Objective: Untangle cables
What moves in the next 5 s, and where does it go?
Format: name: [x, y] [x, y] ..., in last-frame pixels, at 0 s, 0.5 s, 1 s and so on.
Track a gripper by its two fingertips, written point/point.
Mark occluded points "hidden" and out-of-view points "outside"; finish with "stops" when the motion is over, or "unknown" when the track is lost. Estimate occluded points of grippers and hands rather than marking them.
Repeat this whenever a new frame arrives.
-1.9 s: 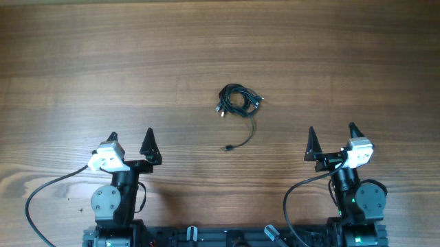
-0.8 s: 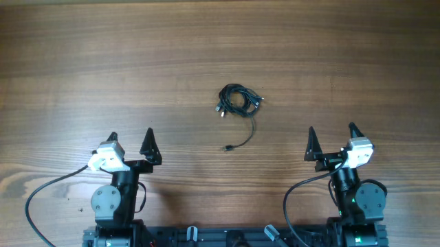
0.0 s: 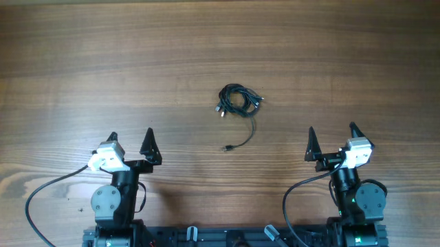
tangled black cables: [239, 106] [239, 106] [239, 106] [239, 106] [239, 106] [239, 106] [239, 106] [239, 106] [239, 107] [242, 111] [248, 116]
robot's left gripper: [116, 133]/[149, 129] [116, 134]/[149, 130] [116, 124]/[150, 118] [125, 141]/[158, 131] [128, 130]/[160, 119] [144, 86]/[175, 79] [192, 82]/[217, 79] [218, 90]/[235, 91] [219, 96]/[231, 96] [225, 104]/[225, 104] [236, 104]/[236, 104]
robot's right gripper: [312, 128]/[349, 124] [310, 129]/[345, 126] [311, 121]/[347, 121] [306, 109]/[342, 109] [299, 112]/[332, 111] [298, 112]/[332, 111] [299, 112]/[332, 111] [299, 112]/[332, 111] [299, 112]/[332, 111] [298, 112]/[331, 111] [287, 114]/[313, 112]

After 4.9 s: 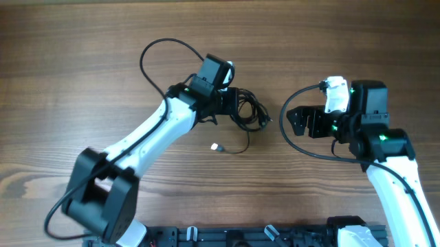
tangled black cables: [247, 115] [250, 120] [252, 125] [253, 128] [254, 129] [254, 130] [255, 131] [254, 128] stops
robot's left gripper: [235, 102]/[235, 102] [241, 113]/[241, 113] [243, 114]/[243, 114] [243, 115]/[243, 115] [224, 126]/[224, 126] [246, 121]/[246, 121] [253, 126]/[253, 126] [247, 117]/[247, 117] [251, 119]/[251, 119] stops
robot's right gripper: [288, 114]/[317, 111] [273, 116]/[289, 115] [261, 123]/[271, 122] [268, 123]/[268, 123] [292, 129]/[300, 132] [260, 113]/[280, 115] [260, 115]/[270, 115] [260, 120]/[270, 120] [260, 116]/[266, 115] [259, 118]/[268, 117] [265, 119]/[265, 119]

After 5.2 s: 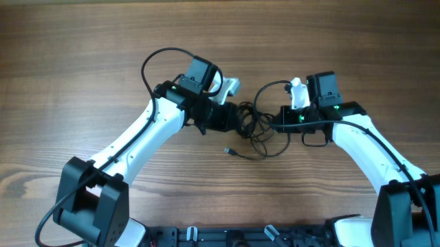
tangled black cables: [253, 126] [238, 121] [237, 121] [236, 121] [234, 121] [238, 121] [242, 122] [247, 122] [250, 121] [234, 121] [219, 121]
robot's left gripper: [239, 125]/[239, 125] [218, 123]/[218, 123] [218, 118]/[218, 118] [209, 120]/[239, 120] [196, 117]/[219, 116] [208, 124]/[225, 122] [235, 117]/[235, 117] [243, 117]/[243, 117] [247, 106]/[247, 106] [233, 103]/[233, 103] [157, 82]/[158, 82]
robot's right gripper: [275, 121]/[275, 121] [288, 127]/[290, 128] [281, 121]/[295, 126] [274, 121]/[287, 125] [273, 121]/[287, 125] [270, 121]/[286, 125] [257, 115]/[270, 119] [258, 116]/[269, 119] [253, 115]/[264, 118] [258, 120]/[259, 120] [276, 124]/[276, 124]

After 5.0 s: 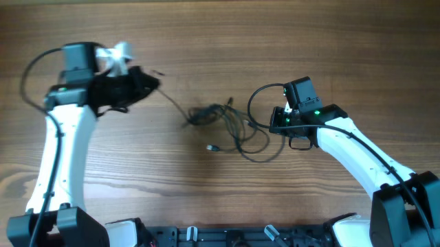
tangled black cables: [219, 121] [217, 121] [215, 122] [214, 122] [214, 123] [213, 124] [212, 124] [211, 125] [209, 125] [213, 123] [219, 120]
robot's left gripper: [157, 82]/[158, 82] [152, 94]/[168, 85] [181, 113]/[201, 113] [196, 132]/[212, 134] [200, 133]/[210, 135] [202, 140]/[204, 140] [203, 137]/[203, 137] [217, 117]/[217, 117] [181, 116]/[189, 115] [148, 114]/[157, 109] [156, 115]/[158, 113]
robot's right gripper: [276, 124]/[276, 124] [274, 124]/[278, 124] [274, 124]/[278, 125] [274, 124]/[278, 125] [274, 124]/[278, 125] [274, 124]/[278, 125] [263, 119]/[267, 120] [242, 116]/[249, 117] [226, 129]/[238, 128] [207, 131]/[221, 125] [222, 130]/[222, 130]

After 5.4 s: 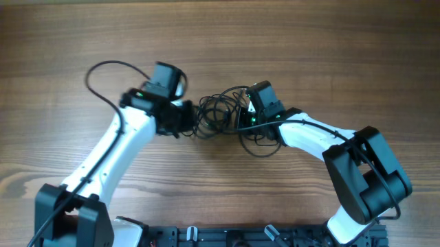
robot's left gripper: [189, 124]/[193, 123] [208, 129]/[220, 132] [208, 132]/[215, 134] [198, 126]/[209, 128] [200, 129]/[214, 132] [205, 133]/[216, 137] [209, 137]/[219, 141] [208, 138]/[218, 143] [208, 137]/[219, 142] [202, 132]/[216, 136] [194, 140]/[203, 142]

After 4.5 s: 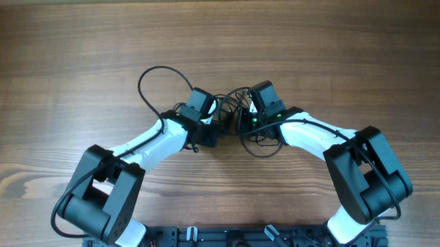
tangled black cables: [223, 117] [220, 120] [215, 123] [209, 124] [206, 125] [200, 125] stops
robot's left gripper: [202, 132]/[216, 136] [194, 140]/[203, 142] [188, 147]/[192, 147] [156, 146]/[158, 145] [173, 140]/[174, 140] [137, 138]/[138, 138] [128, 122]/[132, 119] [161, 120]/[174, 115] [168, 133]/[184, 133] [169, 141]/[183, 141] [178, 147]/[179, 147]

